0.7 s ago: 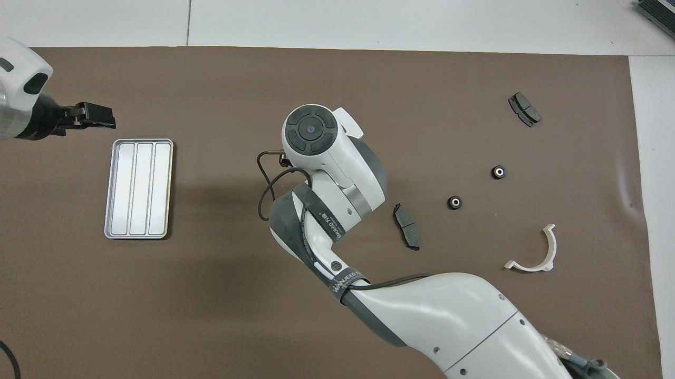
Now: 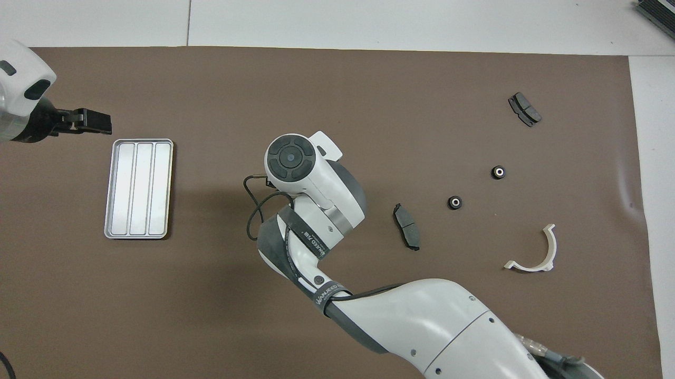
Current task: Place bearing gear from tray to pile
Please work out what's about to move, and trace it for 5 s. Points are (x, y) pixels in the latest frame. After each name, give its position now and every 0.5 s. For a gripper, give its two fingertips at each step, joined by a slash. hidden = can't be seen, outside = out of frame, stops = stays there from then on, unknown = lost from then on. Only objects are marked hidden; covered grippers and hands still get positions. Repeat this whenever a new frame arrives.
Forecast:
robot's left gripper: (103, 126)/(52, 128) (103, 127)/(52, 129) (111, 131)/(61, 131) (119, 140)/(70, 140) (121, 150)/(72, 150) (123, 164)/(73, 163) (97, 171)/(40, 171) (90, 173)/(32, 173) (87, 172)/(29, 172) (83, 171)/(24, 173) (80, 171)/(22, 173)
robot's right gripper: (315, 184)/(291, 183) (314, 187)/(293, 186) (311, 188)/(297, 188) (315, 180)/(306, 180) (383, 141)/(373, 140) (453, 138)/(444, 138) (471, 139)/(452, 139) (510, 133)/(469, 131) (587, 145)/(535, 138) (619, 157)/(562, 149) (603, 166)/(547, 161)

